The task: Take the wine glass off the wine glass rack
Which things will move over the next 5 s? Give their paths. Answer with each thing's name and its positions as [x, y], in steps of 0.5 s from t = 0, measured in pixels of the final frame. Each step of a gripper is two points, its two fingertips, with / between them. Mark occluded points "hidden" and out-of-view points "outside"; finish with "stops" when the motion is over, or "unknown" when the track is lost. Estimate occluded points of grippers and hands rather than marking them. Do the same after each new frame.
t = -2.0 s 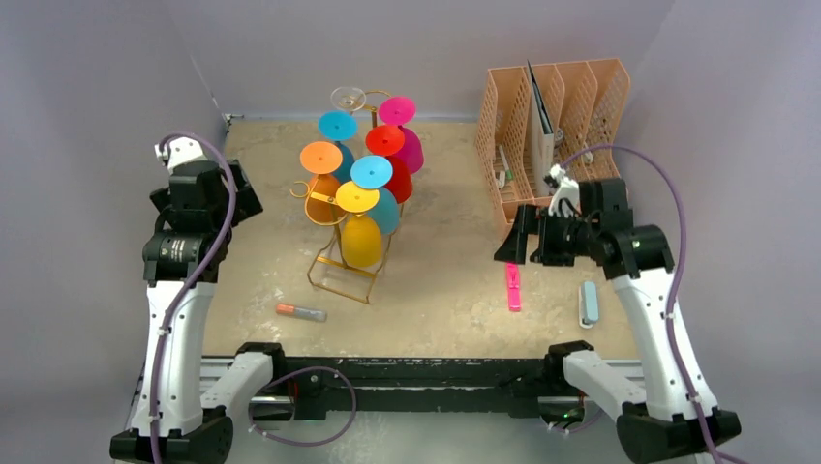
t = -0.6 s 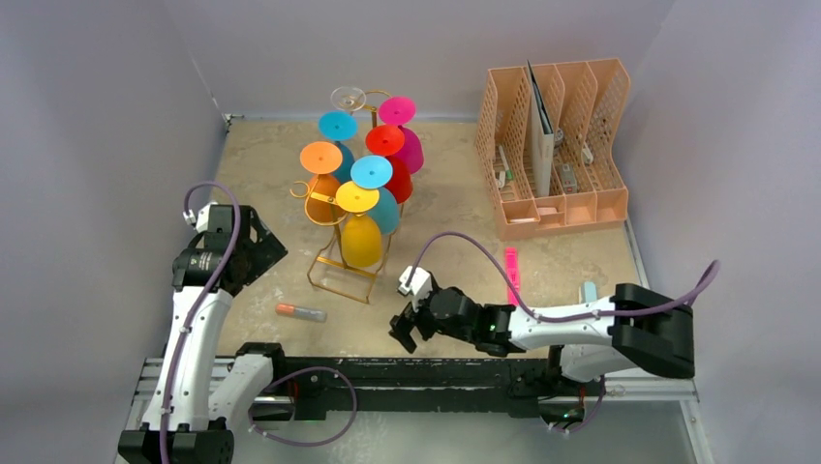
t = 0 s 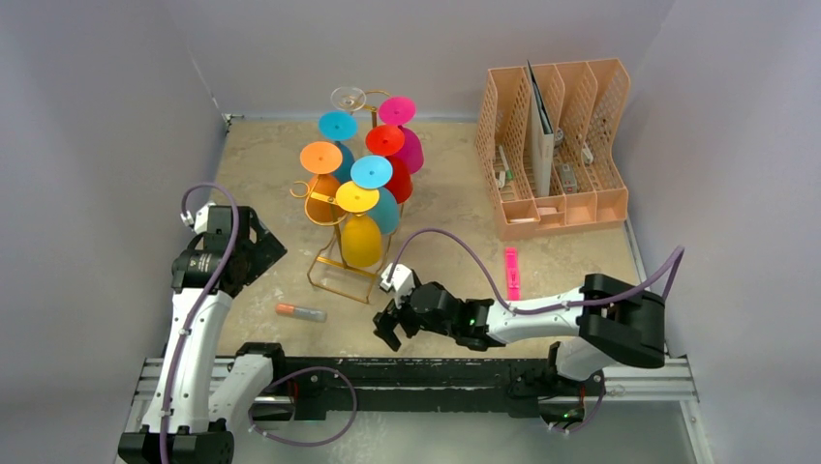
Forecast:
yellow wine glass: [361, 229] [361, 229] [360, 229] [360, 228] [359, 227] [363, 210] [370, 194] stops
light blue wine glass: [377, 200] [377, 200] [377, 199] [377, 198] [377, 197] [383, 183] [387, 169] stops
gold wire glass rack: [355, 211] [355, 211] [355, 211] [355, 211] [355, 210] [357, 197] [359, 184] stops
orange wine glass: [323, 187] [323, 187] [323, 187] [323, 187] [323, 187] [326, 171] [330, 158] stops
teal blue wine glass: [337, 150] [337, 150] [337, 150] [337, 150] [337, 150] [339, 136] [341, 125] stops
red wine glass: [391, 168] [391, 168] [391, 167] [391, 166] [391, 165] [395, 152] [396, 138] stops
magenta wine glass: [403, 138] [403, 138] [403, 138] [404, 138] [404, 137] [404, 124] [403, 111] stops
clear wine glass: [350, 124] [350, 124] [350, 124] [350, 124] [350, 124] [350, 112] [350, 100] stops
robot's left gripper: [240, 283]/[276, 254] [233, 281]/[269, 251] [231, 281]/[266, 250] [229, 284]/[265, 253] [230, 283]/[266, 253] [236, 281]/[271, 251] [241, 281]/[277, 252] [243, 278]/[279, 250] [242, 272]/[280, 245] [237, 262]/[276, 236] [239, 254]/[279, 232]
robot's right gripper: [374, 331]/[395, 301] [380, 319]/[404, 290] [371, 340]/[391, 307] [339, 351]/[353, 316] [338, 343]/[353, 309] [338, 318]/[356, 288] [343, 301]/[363, 273] [364, 315]/[383, 286] [406, 278]/[434, 261] [422, 234]/[443, 232] [407, 211]/[423, 217]

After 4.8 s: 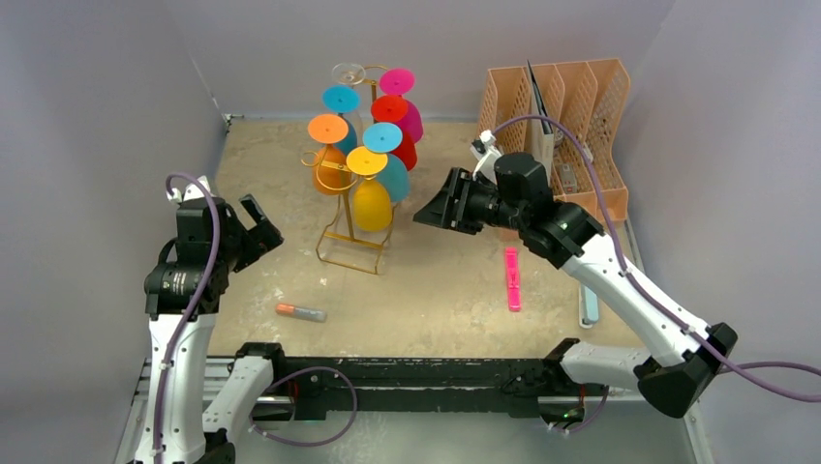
yellow wine glass: [371, 194] [371, 194] [371, 191] [370, 192] [373, 195] [377, 193] [375, 190] [376, 189] [379, 192] [383, 196] [388, 199]
robot's right gripper: [416, 216]/[432, 220] [396, 195]/[410, 203] [376, 173]/[386, 181] [372, 165]/[383, 174] [373, 163]/[384, 172] [374, 160]/[378, 163] [375, 159]/[375, 159] [382, 151]/[382, 151] [386, 154]/[386, 155] [390, 159]/[391, 160] [396, 165]/[396, 166]

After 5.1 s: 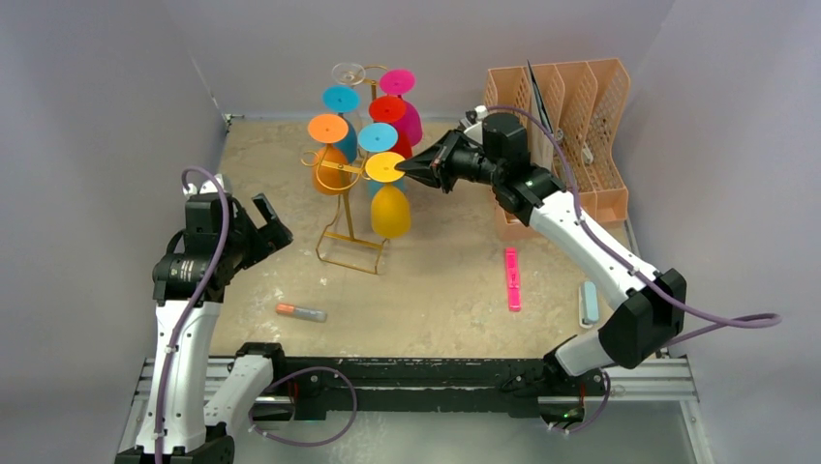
yellow wine glass: [389, 200] [394, 206] [422, 237] [437, 258] [429, 263] [417, 263] [413, 265] [409, 267] [414, 267] [408, 274] [419, 282]
robot's left gripper: [250, 255]/[289, 233] [254, 255]/[292, 234] [277, 268]/[312, 250] [334, 284]/[355, 276] [381, 290]/[395, 293] [409, 283]/[418, 286] [414, 281]/[420, 283] [416, 282]/[417, 282] [421, 291]/[422, 292] [405, 310]/[406, 312] [394, 332]/[394, 334]
robot's right gripper: [398, 167]/[398, 167] [405, 175]/[405, 175] [423, 213]/[423, 213] [437, 242]/[437, 242] [430, 254]/[430, 254] [424, 256]/[424, 256] [426, 263]/[426, 263] [425, 263]/[425, 263] [437, 267]/[443, 257] [442, 233]/[462, 233] [444, 227]/[456, 234]

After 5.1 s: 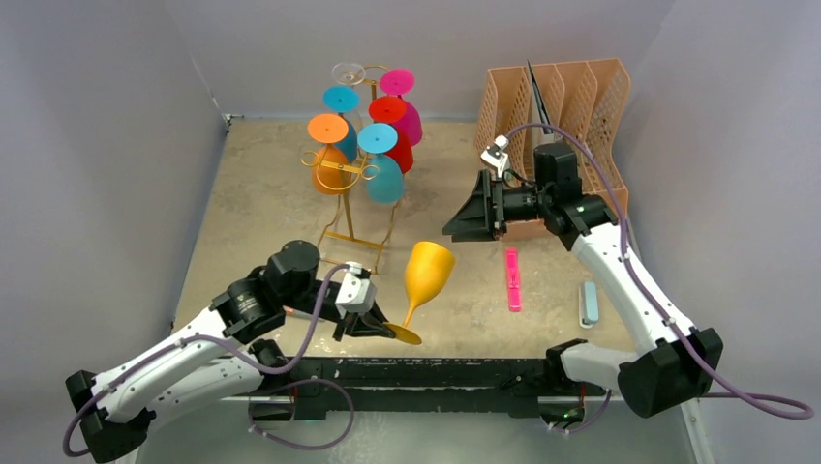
yellow wine glass: [422, 285] [422, 278] [423, 282] [427, 278] [433, 277] [441, 277] [467, 268] [464, 229] [455, 193] [458, 194] [459, 186]
robot's left gripper: [397, 332]/[396, 334] [400, 325]/[400, 327] [398, 327]/[398, 329] [400, 322]/[399, 324] [401, 316]/[401, 318] [394, 285]/[398, 320] [371, 260]/[390, 295] [345, 255]/[375, 282] [312, 254]/[351, 274] stops
robot's right gripper: [444, 230]/[452, 237] [442, 241]/[446, 248] [437, 230]/[446, 238] [440, 241]/[441, 248] [442, 250]/[442, 250] [440, 250]/[440, 250] [458, 247]/[458, 247] [454, 212]/[454, 212] [439, 176]/[439, 176] [446, 177]/[446, 177] [446, 168]/[446, 168]

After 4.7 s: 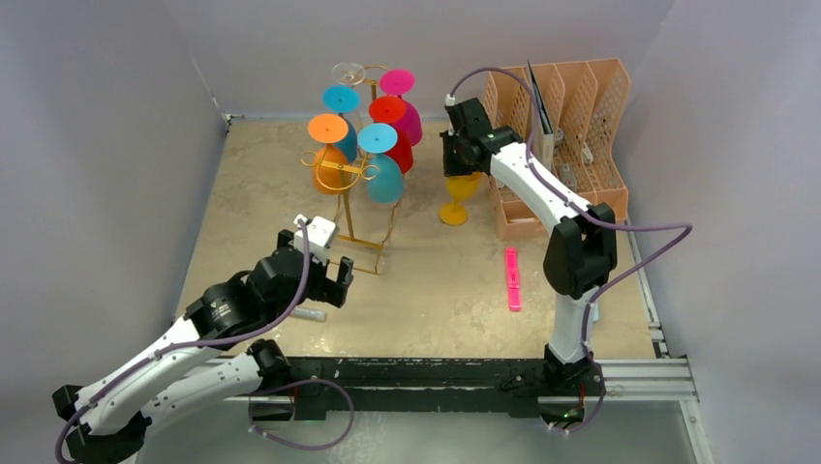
robot's left gripper: [311, 256]/[351, 275] [310, 256]/[349, 275] [309, 256]/[349, 275] [306, 257]/[346, 275] [301, 254]/[343, 270] [290, 253]/[335, 264] [290, 253]/[334, 264] [293, 253]/[337, 265] [295, 254]/[338, 266] stops
robot's right gripper: [448, 173]/[448, 173] [444, 164]/[444, 164] [431, 165]/[452, 163] [441, 151]/[476, 151] [409, 167]/[432, 184] [391, 128]/[399, 141] [389, 132]/[392, 138] [388, 137]/[388, 138] stops

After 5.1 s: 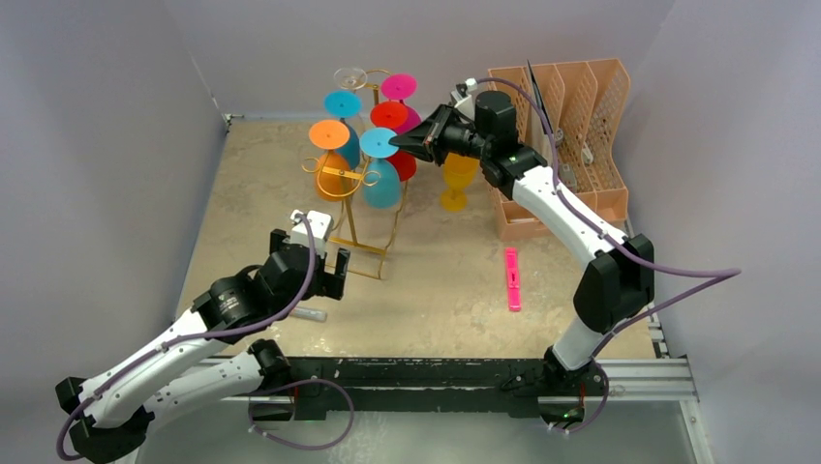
light blue wine glass: [381, 172] [382, 174] [388, 176] [390, 175] [385, 174] [386, 175] [385, 176] [391, 171] [399, 173] [409, 177] [422, 210]
robot's left gripper: [300, 256]/[343, 269] [301, 256]/[344, 270] [302, 256]/[344, 270] [302, 256]/[344, 270] [302, 256]/[345, 270] [302, 256]/[345, 270] [303, 256]/[345, 271] [303, 257]/[345, 272] [313, 256]/[353, 272] [321, 253]/[361, 270] [336, 258]/[373, 271]
robot's right gripper: [391, 142]/[391, 142] [392, 144]/[392, 145] [395, 149]/[396, 151] [399, 152]/[399, 152] [396, 147]/[396, 147] [393, 145]/[394, 147] [394, 145]/[394, 145] [403, 148]/[403, 148] [407, 152]/[407, 152] [418, 162]/[418, 162] [436, 214]/[436, 214]

